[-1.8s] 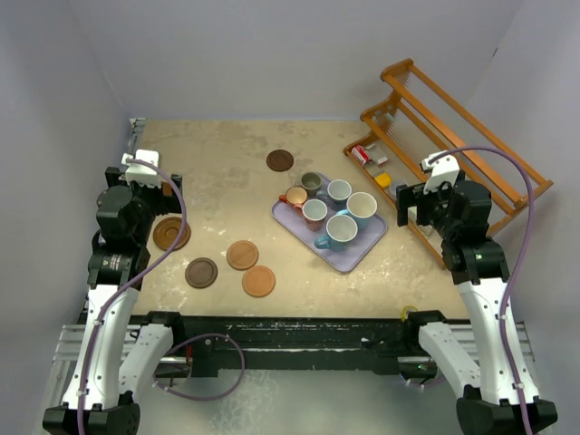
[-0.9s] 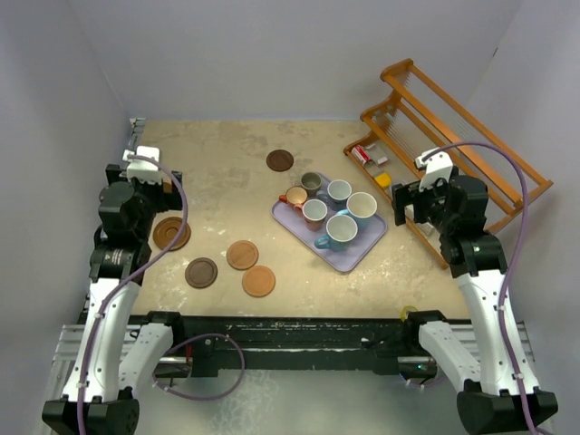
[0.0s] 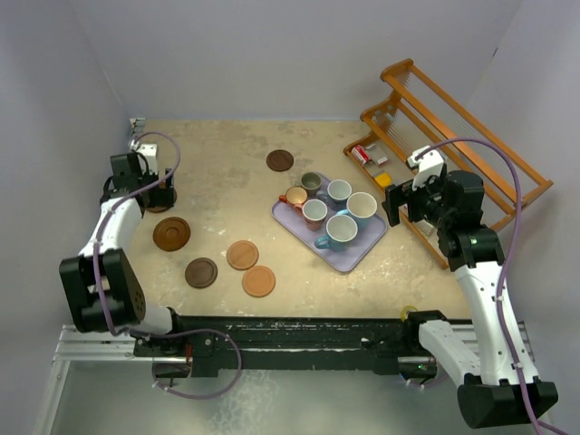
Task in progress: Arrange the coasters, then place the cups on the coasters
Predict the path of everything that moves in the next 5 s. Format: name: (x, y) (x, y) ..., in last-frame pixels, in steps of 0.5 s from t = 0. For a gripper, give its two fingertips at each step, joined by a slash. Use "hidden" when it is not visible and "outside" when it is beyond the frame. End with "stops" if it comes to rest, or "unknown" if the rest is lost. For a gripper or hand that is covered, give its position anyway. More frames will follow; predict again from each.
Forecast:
brown grooved wooden coaster: (159, 198) (159, 198) (159, 198) (183, 183) (192, 178) (193, 177) (194, 176) (194, 176) (194, 176) (194, 176) hidden
dark walnut coaster: (280, 160) (280, 160) (280, 160) (280, 160) (280, 160) (280, 160) (280, 160) (280, 160) (277, 165) (260, 196) (248, 214)
robot's left gripper: (137, 197)/(170, 198) (156, 191)/(180, 194) (163, 194)/(181, 197) (192, 180)/(203, 184) (199, 178)/(216, 185) (202, 169)/(223, 179) (246, 159)/(265, 171) (256, 150)/(273, 158) (256, 159)/(270, 165) (237, 191)/(249, 198) (218, 205)/(234, 216)

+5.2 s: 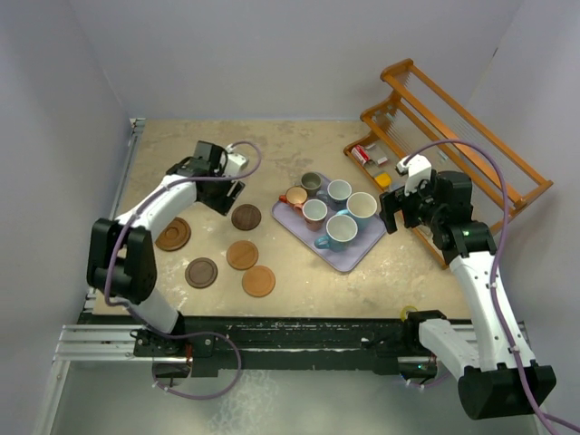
brown grooved wooden coaster: (171, 234) (171, 234) (171, 234) (171, 234) (171, 232) (195, 216) (226, 199) (232, 190) (231, 187) hidden (232, 185)
robot's left gripper: (210, 199)/(227, 211) (176, 224)/(195, 234) (175, 228)/(193, 238) (177, 231)/(194, 240) (178, 231)/(190, 238) (204, 217)/(213, 224) (237, 200)/(243, 205) (242, 191)/(249, 196) (240, 186)/(251, 194) (228, 197)/(241, 212) (199, 244)/(209, 262)

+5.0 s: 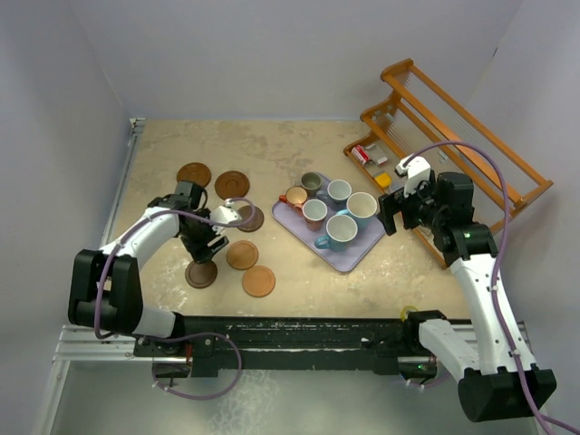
dark walnut coaster: (201, 273) (202, 256) (202, 239) (195, 216) (192, 208) stops
robot's left gripper: (200, 244)/(210, 261) (193, 249)/(201, 262) (189, 225)/(196, 231) (178, 196)/(185, 201) (184, 197)/(197, 204) (216, 187)/(228, 196) (217, 195)/(231, 202) (219, 192)/(232, 197) (222, 192)/(236, 198) (236, 207)/(248, 214) (233, 207)/(240, 212)

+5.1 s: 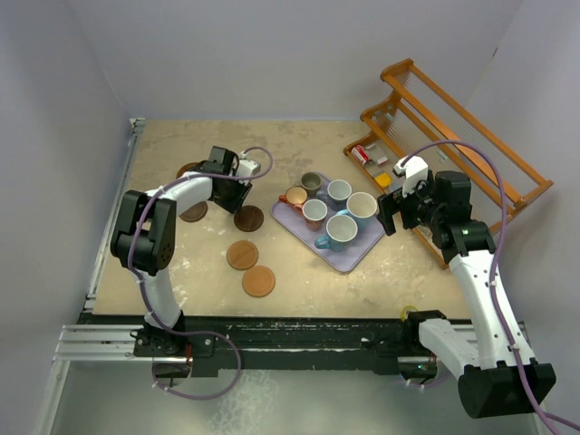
dark walnut coaster: (248, 218) (233, 212) stops
light wooden coaster: (242, 255) (242, 255) (242, 255) (242, 255) (242, 255) (238, 253) (210, 243) (190, 238) (190, 238) (183, 244) (181, 246)
robot's left gripper: (232, 206)/(238, 211) (217, 202)/(223, 205) (221, 196)/(235, 204) (227, 232)/(237, 247) (227, 239)/(235, 252) (220, 236)/(227, 246) (190, 233)/(197, 241) (173, 233)/(180, 241) (173, 234)/(180, 242) (169, 241)/(176, 250) (175, 240)/(185, 250)

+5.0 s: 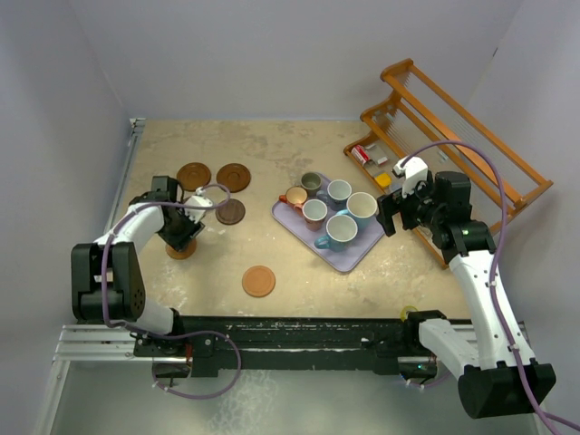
light wooden coaster: (258, 281) (258, 281) (258, 281) (258, 281) (248, 267) (234, 256) (229, 253) (229, 253) (229, 253) (227, 250) (222, 246)
robot's left gripper: (175, 240)/(185, 249) (221, 231)/(230, 247) (254, 254)/(257, 274) (257, 255)/(259, 271) (235, 241)/(239, 253) (219, 233)/(225, 244) (218, 232)/(224, 241) (221, 232)/(226, 239) (221, 232)/(226, 239) (220, 231)/(225, 237) (217, 227)/(223, 234)

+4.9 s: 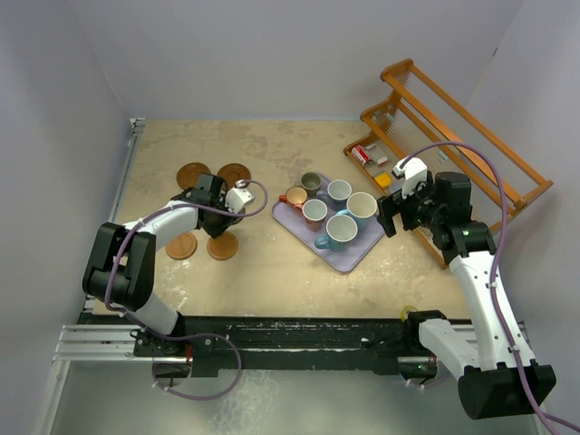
robot's left gripper: (216, 226)/(222, 233) (215, 233)/(223, 243) (207, 237)/(216, 245) (209, 240)/(217, 246) (212, 243)/(219, 248) (205, 233)/(216, 241) (194, 207)/(212, 222) (194, 204)/(212, 222) (198, 205)/(215, 224) stops
robot's right gripper: (378, 217)/(407, 199) (378, 217)/(407, 199) (377, 217)/(406, 199) (377, 217)/(406, 199) (377, 217)/(406, 199) (376, 218)/(405, 199) (371, 214)/(398, 195) (362, 211)/(384, 194) (365, 205)/(380, 196) (370, 207)/(376, 204) (375, 204)/(377, 203)

